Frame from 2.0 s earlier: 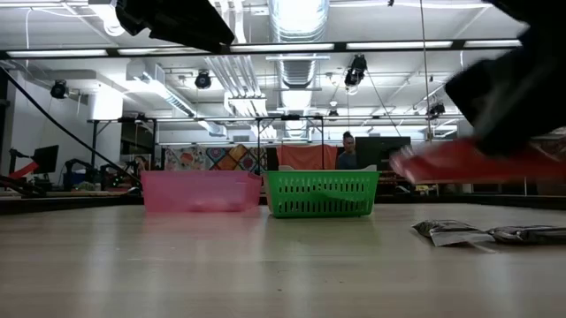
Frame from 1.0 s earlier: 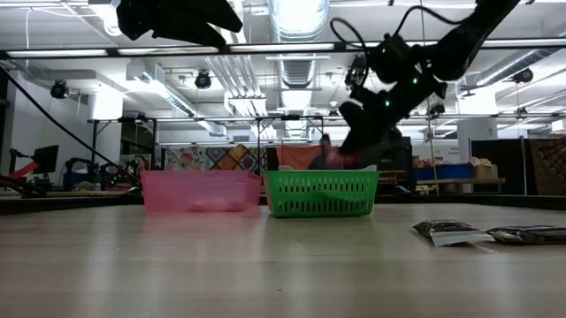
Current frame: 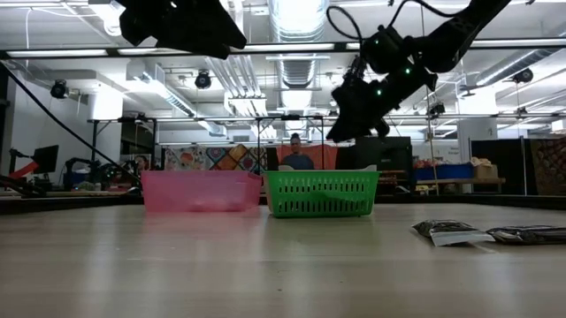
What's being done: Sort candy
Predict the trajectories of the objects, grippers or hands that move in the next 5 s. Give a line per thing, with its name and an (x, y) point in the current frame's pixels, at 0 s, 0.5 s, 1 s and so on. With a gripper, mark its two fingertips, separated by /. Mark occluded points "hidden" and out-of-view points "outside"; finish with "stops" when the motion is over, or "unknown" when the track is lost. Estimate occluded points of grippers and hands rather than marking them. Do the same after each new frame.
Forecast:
dark candy packet: (530, 234) (530, 234) (530, 234) (530, 234) (530, 234) (525, 234) (508, 235) (459, 157) (400, 204) (387, 219) (384, 217)
dark candy packet with silver edge: (451, 232) (451, 232) (451, 232) (451, 232) (451, 232) (451, 232) (440, 232) stops
robot's right gripper: (329, 139)/(334, 141) (331, 61)/(320, 78) (439, 115)/(411, 127) (537, 165)/(492, 171) (523, 153)/(486, 161) (551, 247)/(509, 239) (539, 274)/(519, 268) (486, 176)/(475, 177) (358, 109)/(358, 109) (369, 137)/(369, 137) (400, 224)/(399, 224)

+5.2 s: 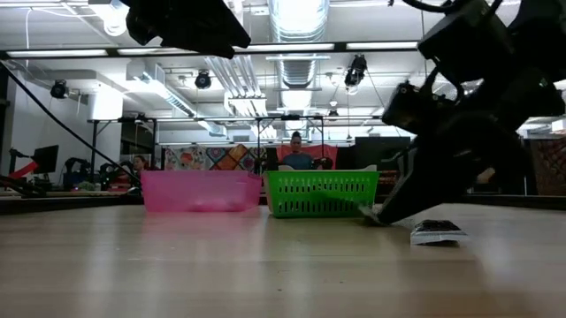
dark candy packet: (382, 216) (336, 223) (336, 223) (335, 221) (334, 217) (333, 216) (333, 216) (333, 216) (334, 216) (333, 196) (331, 170)
robot's left gripper: (232, 51)/(246, 42) (239, 73)/(250, 64) (257, 169)/(263, 176) (307, 215)/(307, 215) (297, 227)/(297, 227) (293, 230)/(293, 230) (293, 230)/(293, 230) (294, 230)/(294, 230) (294, 230)/(294, 230) (295, 224)/(295, 224) (286, 201)/(286, 201)
robot's right gripper: (388, 227)/(388, 227) (357, 197)/(357, 197) (387, 210)/(387, 210) (378, 218)/(378, 218) (376, 214)/(376, 214) (364, 169)/(363, 169) (357, 202)/(349, 198) (341, 229)/(336, 221) (336, 227)/(334, 223) (336, 223)/(335, 221) (342, 179)/(340, 180)

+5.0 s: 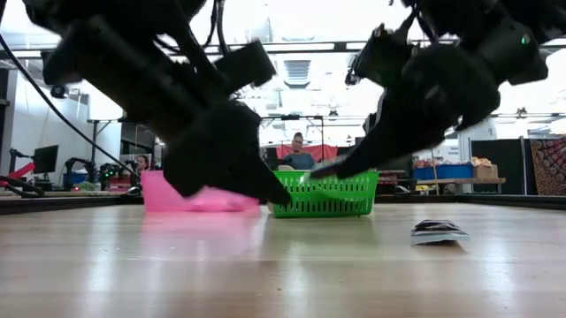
dark candy packet: (331, 170) (329, 125) (322, 133) hidden hidden hidden hidden hidden hidden hidden hidden
dark candy packet with silver edge: (438, 232) (438, 232) (438, 232) (438, 232) (438, 232) (438, 232) (438, 232) (428, 233) (393, 189) (344, 114) (327, 130)
robot's left gripper: (286, 201)/(286, 201) (258, 121)/(258, 121) (241, 83)/(241, 83) (240, 85)/(240, 85) (240, 98)/(240, 98) (244, 91)/(244, 91) (248, 86)/(248, 86) (250, 83)/(250, 83) (250, 83)/(250, 83) (222, 40)/(222, 40) (174, 36)/(174, 36)
robot's right gripper: (342, 179)/(340, 180) (336, 125)/(337, 129) (317, 135)/(319, 137) (310, 118)/(315, 123) (371, 98)/(350, 116) (453, 143)/(407, 153) (467, 230)/(409, 223) (458, 254)/(413, 247) (432, 238)/(415, 237) (346, 108)/(342, 112) (305, 134)/(306, 135)

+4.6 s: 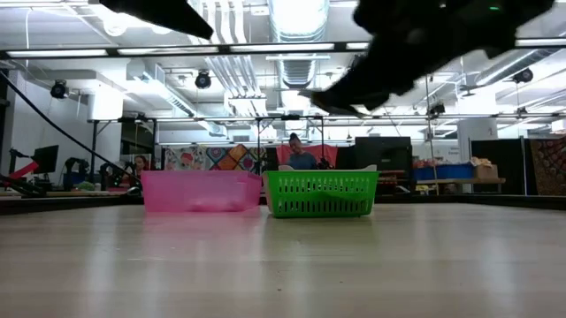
dark candy packet with silver edge: (333, 103) (325, 136) hidden hidden hidden hidden hidden hidden hidden hidden hidden
robot's left gripper: (211, 35)/(211, 35) (167, 39)/(167, 39) (162, 59)/(162, 59) (143, 77)/(143, 77) (109, 61)/(109, 61) (118, 80)/(118, 80) (122, 93)/(122, 93) (122, 101)/(122, 101) stops
robot's right gripper: (328, 102)/(326, 105) (302, 140)/(304, 142) (302, 123)/(304, 127) (323, 87)/(322, 93) (349, 72)/(346, 78) (397, 79)/(391, 85) (408, 93)/(406, 108) (416, 131)/(414, 141) (440, 121)/(432, 125) (447, 83)/(439, 93) (481, 78)/(457, 80)

